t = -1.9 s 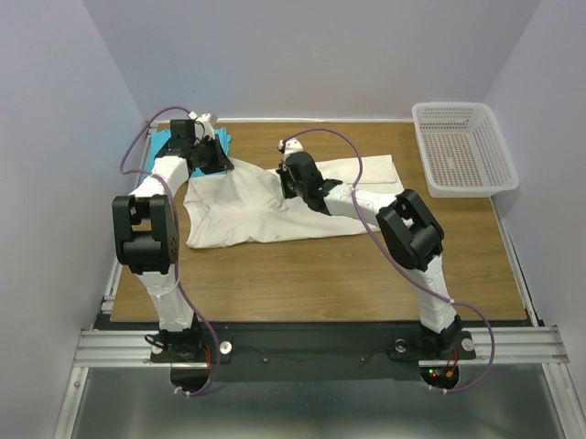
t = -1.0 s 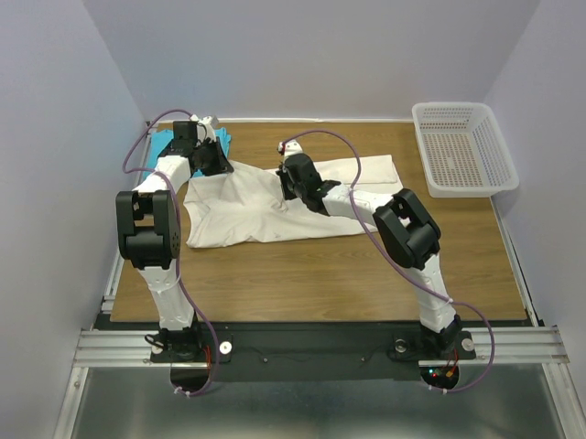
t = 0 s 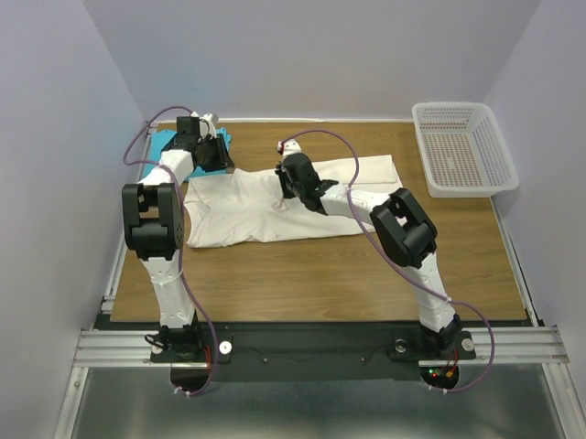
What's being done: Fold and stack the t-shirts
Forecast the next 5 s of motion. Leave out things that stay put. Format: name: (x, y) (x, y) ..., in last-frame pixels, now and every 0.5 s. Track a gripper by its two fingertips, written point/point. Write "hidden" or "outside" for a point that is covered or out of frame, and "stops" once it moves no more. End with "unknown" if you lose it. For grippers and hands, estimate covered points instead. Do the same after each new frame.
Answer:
robot's left gripper: (227, 167)/(235, 166) (200, 164)/(217, 160) (188, 226)/(201, 217) (193, 245)/(205, 236) (186, 242)/(199, 232) (191, 242)/(199, 237) (198, 239)/(198, 239) stops
robot's right gripper: (285, 183)/(288, 182) (287, 180)/(307, 174) (335, 192)/(352, 173) (381, 220)/(401, 207) (391, 220)/(412, 209) (393, 225)/(413, 216) (401, 228)/(422, 223) (407, 227)/(423, 226) (408, 221)/(418, 222) (413, 221)/(413, 221) (421, 226)/(421, 226)

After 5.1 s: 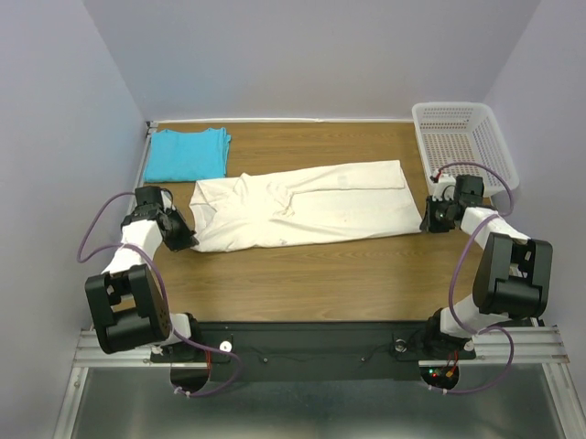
white t-shirt: (304, 208) (304, 211) (305, 215) (306, 220) (307, 223) (307, 223) (307, 223) (307, 223) (307, 223) (305, 218) (302, 212)
robot's left gripper: (196, 242)/(196, 242) (191, 247)/(191, 247) (190, 247)/(190, 247) (188, 245)/(188, 245) (173, 249)/(189, 234) (170, 212)/(186, 198) (191, 203)/(207, 195) (196, 194)/(208, 190) (209, 194)/(209, 194) (218, 182)/(218, 182) (220, 150)/(220, 150)
robot's right gripper: (422, 227)/(422, 227) (426, 231)/(426, 231) (424, 240)/(424, 240) (426, 253)/(426, 253) (427, 250)/(444, 242) (402, 239)/(414, 233) (398, 238)/(408, 233) stops

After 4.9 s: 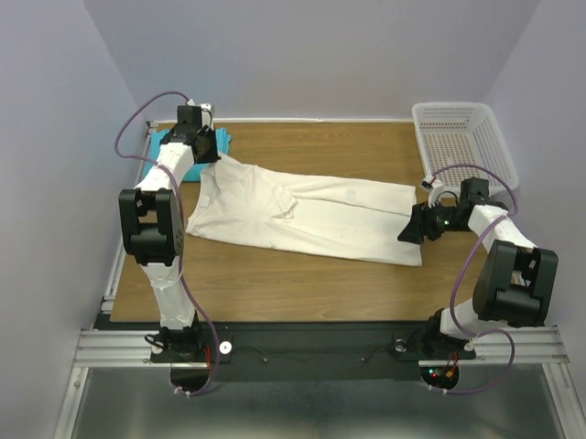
white t-shirt: (302, 213) (302, 209) (302, 205) (302, 204) (302, 204) (307, 208) (318, 217) (322, 223) stops
robot's left gripper: (217, 160)/(217, 160) (235, 142)/(235, 142) (217, 133)/(233, 131) (168, 139)/(193, 131) (169, 200)/(192, 188) (172, 200)/(194, 189) (178, 205)/(200, 193) (181, 208)/(202, 196) (189, 219)/(208, 206) stops
robot's right gripper: (398, 238)/(408, 233) (398, 238)/(409, 233) (399, 240)/(410, 232) (375, 259)/(378, 242) (370, 267)/(373, 250) (378, 263)/(378, 262) (397, 282)/(397, 282) (362, 241)/(366, 218) (297, 177)/(312, 170) (288, 173)/(304, 170) (286, 176)/(297, 174)

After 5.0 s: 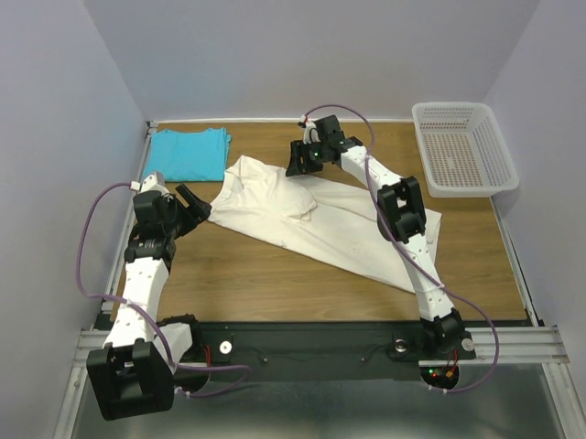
white t-shirt: (324, 223) (329, 221) (333, 219) (341, 214) (350, 209) (356, 205) (356, 205) (356, 205) (342, 202) (335, 200) (335, 200)
robot's left gripper: (190, 218)/(209, 206) (191, 219)/(210, 207) (191, 220)/(210, 207) (195, 220)/(213, 208) (226, 219)/(243, 210) (261, 193)/(273, 183) (270, 180)/(277, 173) (274, 175)/(274, 175) (257, 174)/(257, 174) (247, 173)/(256, 167) (223, 152)/(248, 151)
robot's right gripper: (286, 176)/(297, 174) (291, 175)/(291, 175) (305, 166)/(305, 166) (343, 149)/(344, 149) (345, 137)/(367, 136) (364, 179)/(386, 163) (385, 184)/(408, 172) (390, 182)/(414, 170) (391, 182)/(415, 171) (391, 185)/(414, 171) (411, 200)/(435, 189)

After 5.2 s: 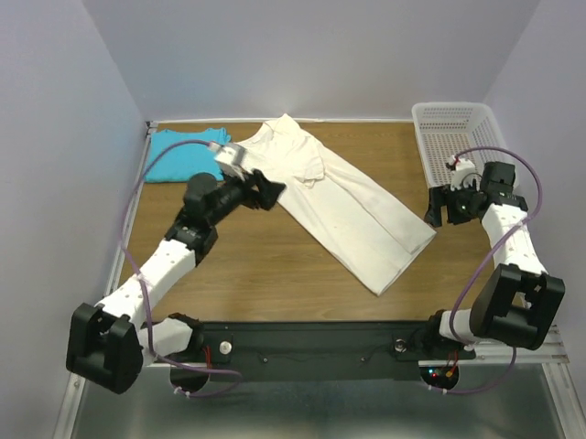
white t-shirt: (335, 200) (335, 200) (335, 200) (335, 200) (335, 200) (335, 200) (335, 200) (335, 200) (334, 199) (329, 194) (320, 184)
robot's left gripper: (263, 177)/(285, 185) (343, 261)/(357, 283) (368, 269)/(375, 295) (377, 280)/(379, 303) (377, 288)/(377, 288) (378, 289)/(378, 289) (379, 289)/(379, 289) (380, 288)/(380, 288) (380, 287)/(380, 287) (379, 263)/(379, 263) (364, 239)/(364, 239)
robot's right gripper: (425, 218)/(449, 212) (427, 236)/(446, 237) (426, 229)/(443, 231) (425, 228)/(442, 230) (426, 228)/(441, 230) (427, 228)/(442, 232) (428, 227)/(437, 230) (427, 231)/(437, 233) (432, 233)/(432, 233) (431, 208)/(431, 208) (410, 185)/(410, 185)

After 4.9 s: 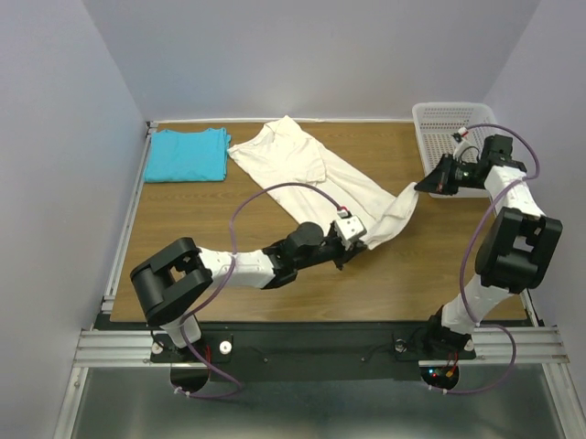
white t-shirt: (321, 185) (316, 180) (314, 178) (310, 175) stops
robot's left gripper: (367, 245)/(367, 245) (354, 228)/(354, 228) (326, 204)/(326, 204) (305, 190)/(305, 190) (291, 182)/(291, 182) (284, 182)/(284, 182) (282, 184)/(282, 184) (281, 178)/(281, 178) (279, 178)/(279, 178) (276, 178)/(276, 178) (258, 172)/(274, 173)
robot's right gripper: (416, 188)/(416, 188) (397, 169)/(397, 169) (368, 152)/(368, 152) (345, 137)/(345, 137) (335, 132)/(335, 132) (328, 131)/(328, 131) (327, 132)/(327, 132) stops

